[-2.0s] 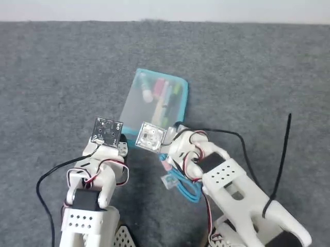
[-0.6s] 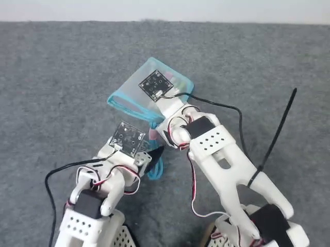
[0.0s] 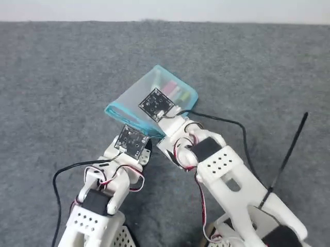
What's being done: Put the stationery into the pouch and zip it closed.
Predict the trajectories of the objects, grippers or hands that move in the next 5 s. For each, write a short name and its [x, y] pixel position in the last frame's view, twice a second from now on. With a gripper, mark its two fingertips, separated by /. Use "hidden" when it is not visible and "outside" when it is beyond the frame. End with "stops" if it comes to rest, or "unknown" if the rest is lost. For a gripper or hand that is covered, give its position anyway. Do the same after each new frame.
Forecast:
translucent blue zipper pouch: [152, 102] [146, 99] [144, 97] [148, 99] [151, 101] [146, 100] [145, 99] [146, 101] [144, 99] [148, 104] [139, 103]
left gripper: [145, 135]/[150, 137] [126, 128]/[130, 129] [118, 125]/[122, 126] [129, 127]/[133, 129] [136, 127]/[141, 130] [127, 124]/[132, 127] [125, 123]/[129, 126] [129, 128]/[134, 132] [128, 130]/[134, 133] [117, 123]/[121, 126] [109, 120]/[113, 122]
right gripper: [162, 145]/[181, 122] [172, 140]/[188, 122] [175, 139]/[189, 122] [165, 142]/[180, 125] [154, 144]/[166, 130] [147, 140]/[158, 128] [147, 146]/[162, 124] [143, 145]/[158, 117] [138, 128]/[146, 116] [148, 125]/[152, 121] [159, 131]/[163, 127]

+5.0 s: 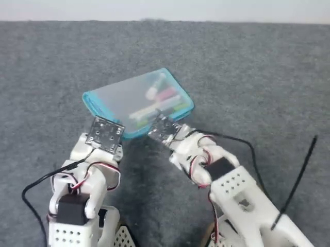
translucent blue zipper pouch: [139, 103] [146, 109] [147, 111] [148, 110] [147, 111] [151, 113] [151, 111] [155, 108] [155, 107] [155, 107] [159, 111]
left gripper: [109, 120]/[113, 122] [132, 127]/[137, 131] [139, 129]/[144, 134] [138, 130]/[144, 136] [141, 132]/[146, 137] [118, 120]/[123, 123] [120, 121]/[125, 124] [128, 127]/[133, 131] [134, 136]/[139, 141] [134, 139]/[139, 144] [132, 133]/[137, 138]
right gripper: [159, 131]/[163, 127] [172, 134]/[181, 124] [150, 150]/[167, 126] [144, 141]/[163, 113] [147, 136]/[156, 124] [155, 133]/[160, 128] [157, 135]/[162, 130] [159, 141]/[169, 127] [151, 143]/[171, 111] [144, 145]/[155, 110] [146, 147]/[155, 126]

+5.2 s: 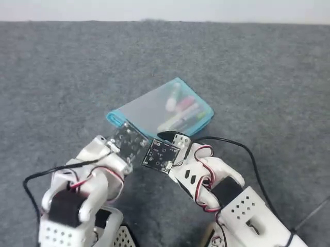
translucent blue zipper pouch: [161, 112] [159, 110] [157, 108] [156, 111] [154, 115] [154, 116] [152, 118] [151, 118] [152, 118] [149, 116] [145, 115]
left gripper: [131, 131]/[136, 135] [136, 137]/[141, 141] [141, 143]/[145, 147] [144, 145]/[147, 149] [145, 146]/[149, 151] [145, 147]/[149, 151] [143, 146]/[147, 150] [136, 143]/[141, 148] [137, 146]/[141, 151] [113, 132]/[117, 135] [89, 118]/[93, 119]
right gripper: [148, 147]/[157, 134] [153, 146]/[163, 132] [158, 144]/[168, 131] [156, 147]/[167, 131] [152, 152]/[164, 133] [151, 157]/[164, 138] [148, 164]/[159, 143] [145, 165]/[155, 136] [147, 157]/[155, 126] [151, 154]/[158, 136] [156, 151]/[161, 146]

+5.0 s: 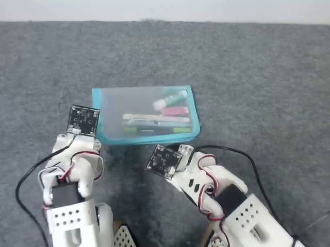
translucent blue zipper pouch: [145, 115] [166, 115] [189, 128] [189, 129] [189, 130] [188, 127] [184, 121] [184, 121] [184, 121] [186, 118] [193, 110]
left gripper: [89, 118]/[93, 119] [136, 131]/[142, 134] [174, 153]/[196, 175] [118, 139]/[143, 151] [119, 139]/[144, 158] [123, 137]/[148, 160] [110, 135]/[138, 154] [92, 138]/[124, 153] [100, 134]/[127, 150] [117, 118]/[139, 136] [123, 95]/[145, 117]
right gripper: [156, 151]/[161, 146] [183, 137]/[190, 131] [211, 150]/[228, 133] [196, 160]/[212, 142] [198, 166]/[214, 146] [198, 163]/[216, 144] [212, 138]/[231, 123] [218, 136]/[237, 126] [213, 146]/[232, 131] stops

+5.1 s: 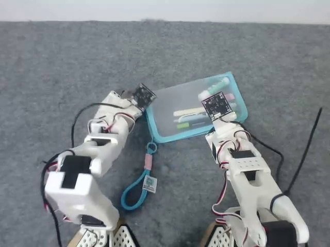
translucent blue zipper pouch: [195, 108] [198, 107] [200, 107] [195, 105] [190, 104] [192, 102] [204, 98] [193, 99] [191, 100] stops
left gripper: [124, 91]/[146, 113] [137, 88]/[152, 110] [147, 89]/[157, 108] [153, 101]/[160, 115] [158, 114]/[164, 122] [168, 125]/[173, 128] [187, 132]/[192, 135] [153, 118]/[167, 121] [99, 114]/[124, 113] [72, 127]/[99, 124] [72, 127]/[99, 124]
right gripper: [212, 144]/[230, 129] [210, 144]/[229, 129] [209, 144]/[228, 129] [209, 145]/[227, 130] [208, 146]/[226, 130] [219, 144]/[237, 131] [246, 137]/[267, 131] [222, 143]/[242, 133] [196, 145]/[216, 132] [174, 145]/[196, 136] [175, 147]/[193, 142]

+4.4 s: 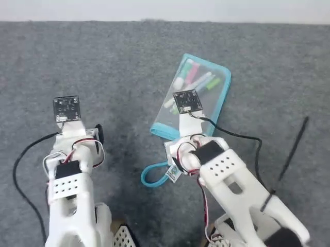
translucent blue zipper pouch: [191, 100] [191, 100] [192, 99] [194, 98] [195, 97] [196, 102] [192, 107] [189, 114] [189, 115] [182, 114] [174, 112]
left gripper: [72, 127]/[99, 124] [72, 127]/[99, 124] [74, 126]/[101, 124] [77, 125]/[104, 124] [86, 127]/[113, 129] [110, 125]/[139, 135] [127, 123]/[154, 137] [129, 120]/[149, 129] [148, 129]/[153, 132] [142, 128]/[146, 131] [130, 126]/[135, 128]
right gripper: [174, 145]/[196, 135] [175, 147]/[194, 140] [181, 146]/[196, 141] [190, 144]/[198, 141] [197, 138]/[202, 135] [197, 140]/[203, 136] [189, 148]/[195, 144] [185, 152]/[190, 148] [180, 153]/[186, 149] [165, 154]/[173, 146] [165, 161]/[184, 139]

